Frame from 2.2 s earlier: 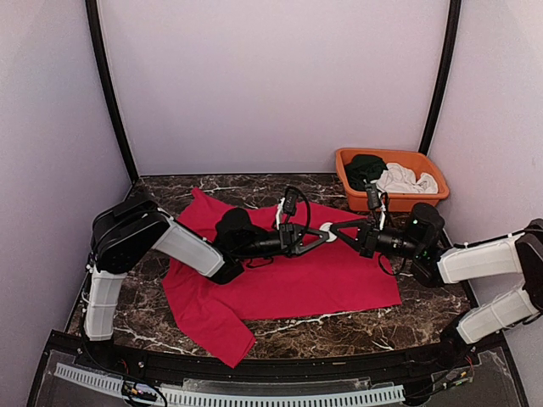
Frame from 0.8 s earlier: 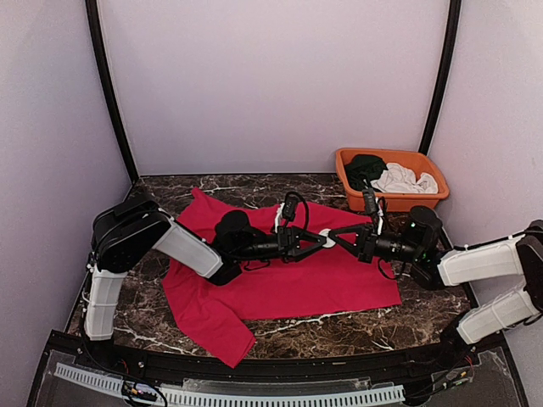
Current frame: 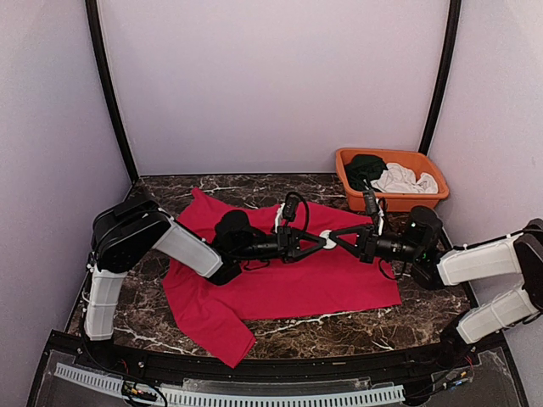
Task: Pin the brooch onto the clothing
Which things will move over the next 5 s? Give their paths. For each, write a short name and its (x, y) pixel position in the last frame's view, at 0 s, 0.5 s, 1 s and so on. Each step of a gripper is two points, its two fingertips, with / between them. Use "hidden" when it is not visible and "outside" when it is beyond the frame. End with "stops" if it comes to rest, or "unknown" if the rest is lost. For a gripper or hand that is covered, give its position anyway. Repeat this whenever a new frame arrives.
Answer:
white round brooch: (327, 239) (326, 236) (324, 234) (320, 231) (321, 228) (325, 227) (326, 229) stops
robot's left gripper: (324, 243)/(324, 242) (323, 241)/(323, 240) (322, 237)/(322, 237) (324, 241)/(326, 239) (311, 225)/(313, 223) (301, 227)/(305, 225) (296, 223)/(302, 222) (316, 237)/(319, 235) (324, 235)/(325, 233) stops
robot's right gripper: (330, 235)/(330, 235) (328, 232)/(329, 232) (326, 229)/(327, 229) (322, 230)/(323, 230) (324, 225)/(324, 225) (329, 223)/(329, 223) stops

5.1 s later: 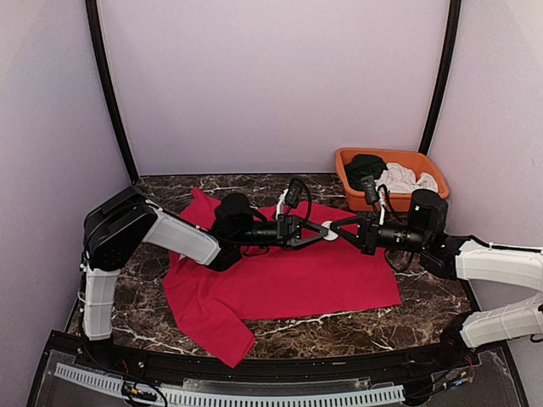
white round brooch: (329, 231) (330, 229) (331, 228) (331, 228) (331, 230) (331, 232) (330, 232) (331, 232) (326, 229) (281, 214) (272, 210)
robot's left gripper: (326, 235)/(326, 232) (328, 234)/(328, 233) (328, 235)/(328, 233) (329, 235)/(329, 233) (331, 238)/(331, 237) (331, 240)/(332, 239) (334, 239)/(334, 235) (306, 243)/(308, 236) (245, 201)/(274, 213) (196, 187)/(221, 206) (213, 207)/(227, 231)
robot's right gripper: (331, 226)/(332, 226) (332, 226)/(332, 225) (333, 224)/(334, 223) (333, 223)/(334, 223) (333, 227)/(334, 226) (333, 229)/(333, 228) (331, 228)/(331, 228) (333, 229)/(334, 229) (333, 225)/(333, 225) (283, 209)/(284, 209) (272, 199)/(273, 200)

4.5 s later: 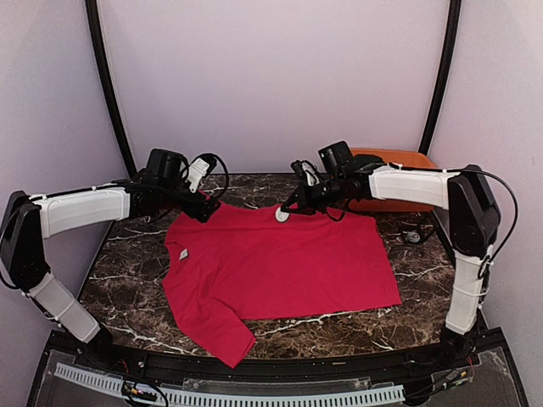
white round brooch: (282, 215) (273, 210) (268, 208) (268, 209) (266, 211) (261, 216) (256, 221) (252, 224) (251, 224) stops
robot's left gripper: (196, 187)/(221, 206) (213, 207)/(227, 231) (206, 208)/(218, 229) (211, 221)/(219, 235) (214, 224)/(220, 234) (217, 230)/(217, 230) (229, 218)/(229, 218) (233, 223)/(233, 224) (235, 226)/(235, 226) stops
robot's right gripper: (283, 209)/(284, 209) (272, 199)/(273, 200) (269, 204)/(270, 205) (269, 204)/(270, 205) (269, 204)/(270, 205) (265, 202)/(266, 202) (256, 217)/(257, 217) (252, 219)/(253, 219) (251, 220)/(252, 221) (247, 223)/(248, 224) (248, 223)/(249, 224)

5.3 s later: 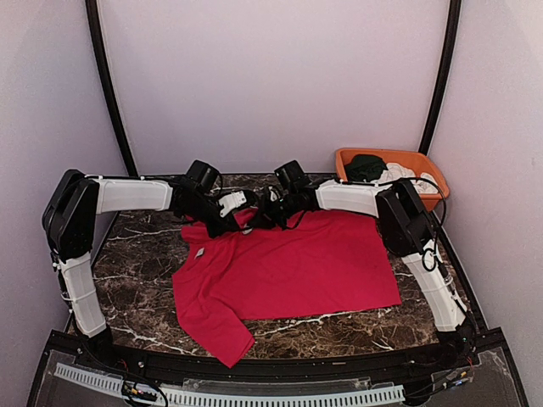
white round brooch: (248, 228) (250, 228) (251, 221) (250, 220) (252, 222) (250, 224) (249, 226) (248, 231) (247, 237) (246, 241) (244, 243)
robot's right gripper: (249, 225)/(250, 225) (253, 223)/(254, 223) (253, 218)/(254, 219) (250, 216)/(251, 216) (253, 218)/(254, 219) (250, 223)/(251, 223) (249, 224)/(250, 224) (246, 225)/(247, 226) (248, 232)/(249, 233) (246, 238)/(247, 238) (242, 239)/(243, 239)

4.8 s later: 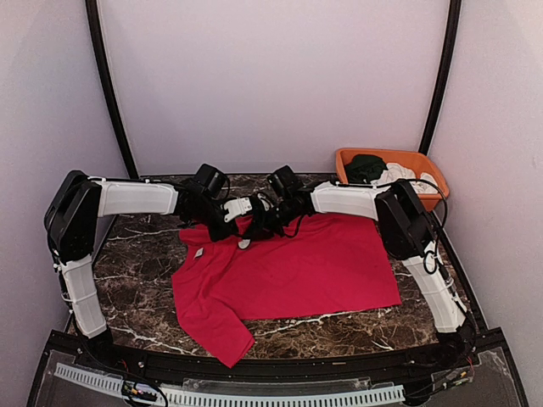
robot's left gripper: (235, 229)/(235, 230) (236, 230)/(236, 230) (237, 229)/(238, 233) (228, 216)/(237, 227) (209, 196)/(233, 215) (205, 221)/(226, 234) (215, 224)/(234, 233) (225, 232)/(239, 236) (228, 247)/(238, 247) (227, 236)/(232, 234) (232, 237)/(236, 233)

